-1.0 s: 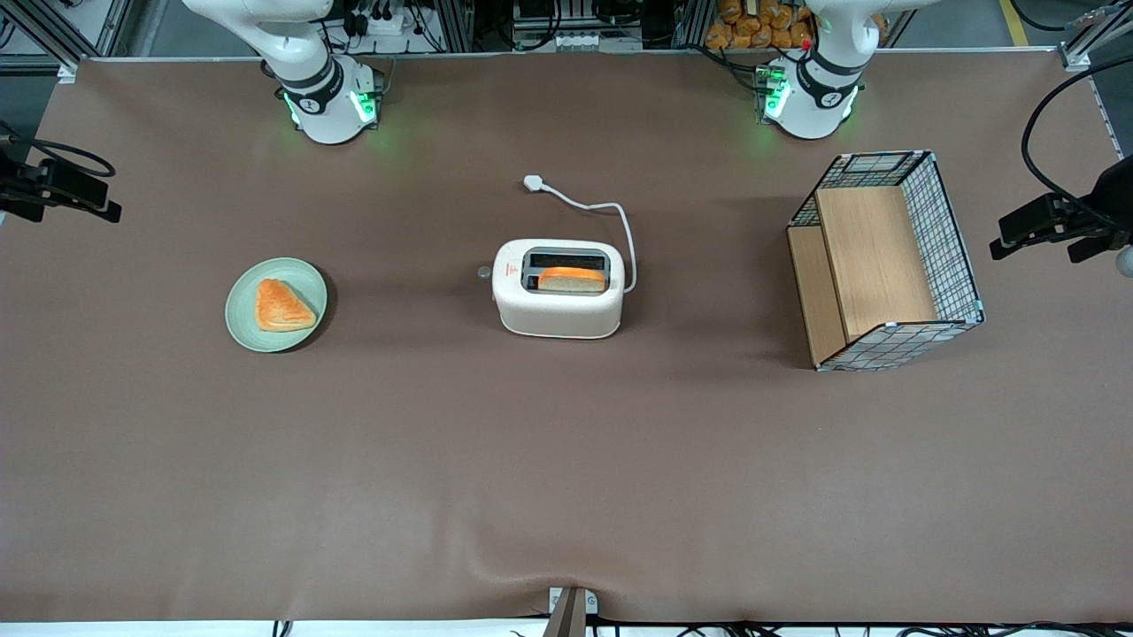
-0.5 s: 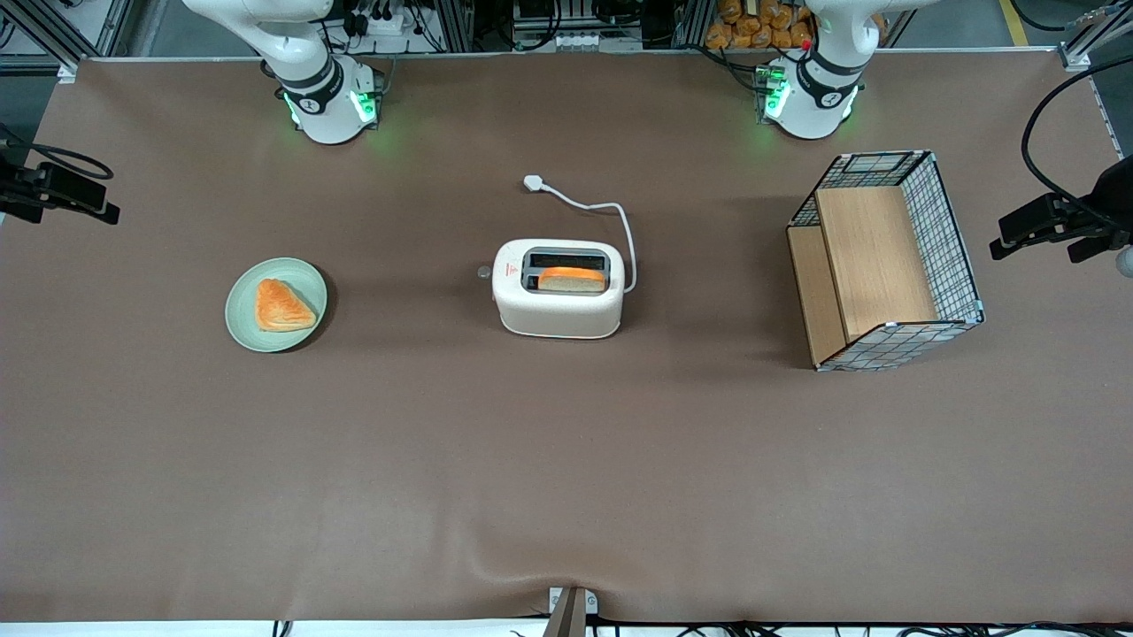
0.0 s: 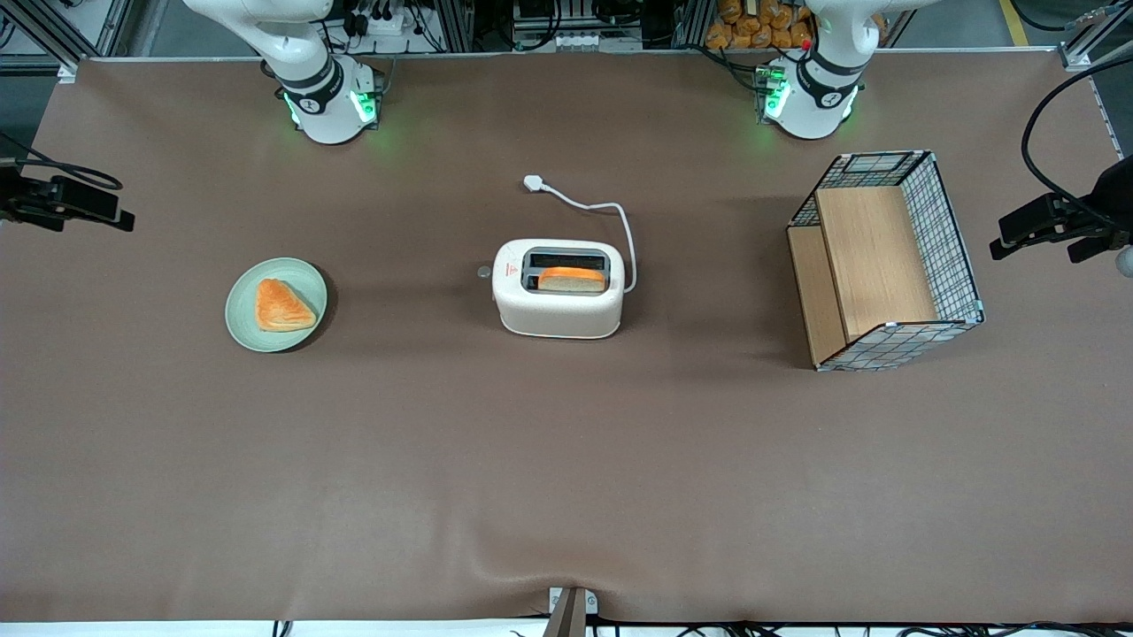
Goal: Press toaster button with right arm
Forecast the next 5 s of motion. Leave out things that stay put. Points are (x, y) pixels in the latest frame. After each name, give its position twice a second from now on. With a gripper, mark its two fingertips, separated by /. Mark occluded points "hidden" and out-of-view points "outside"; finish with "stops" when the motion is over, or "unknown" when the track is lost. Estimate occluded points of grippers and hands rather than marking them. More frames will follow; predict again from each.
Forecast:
gripper: (69, 226)/(133, 225) (157, 242)/(212, 235) (283, 259)/(328, 246) (410, 252)/(438, 240) (463, 248)/(464, 248) (483, 258)/(483, 258) (488, 269)/(489, 269) (490, 274)/(490, 274) stops

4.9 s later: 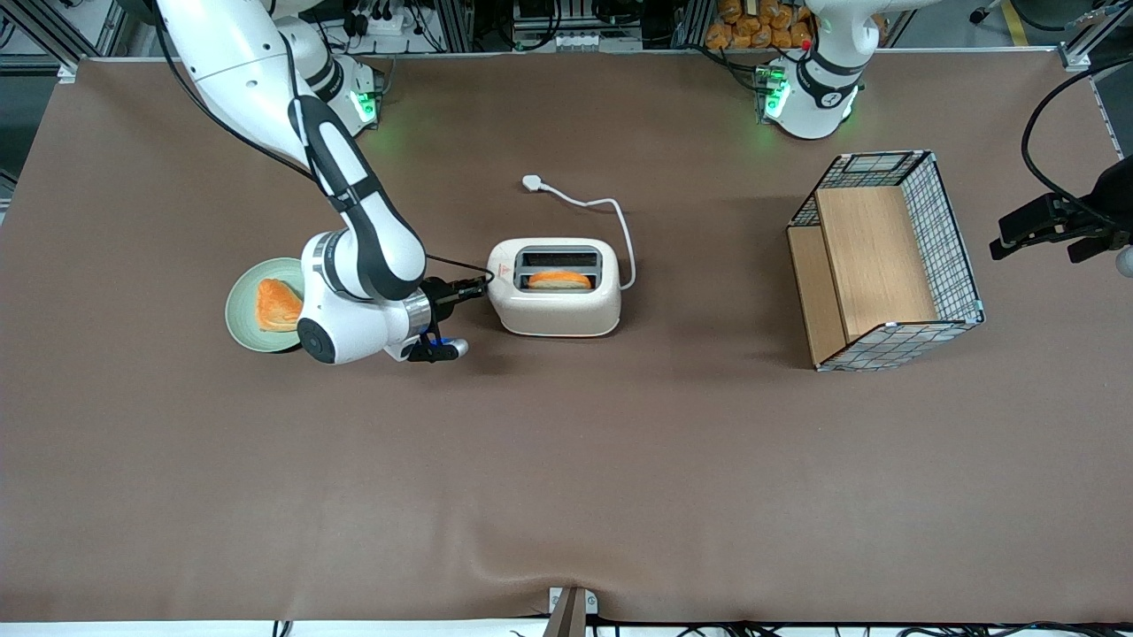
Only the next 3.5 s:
gripper: (487, 280)/(487, 280) (468, 288)/(476, 286) (354, 307)/(394, 300) (223, 304)/(273, 300) (140, 264)/(194, 260) (131, 249)/(187, 248) (95, 233)/(157, 235) (80, 227)/(148, 228)

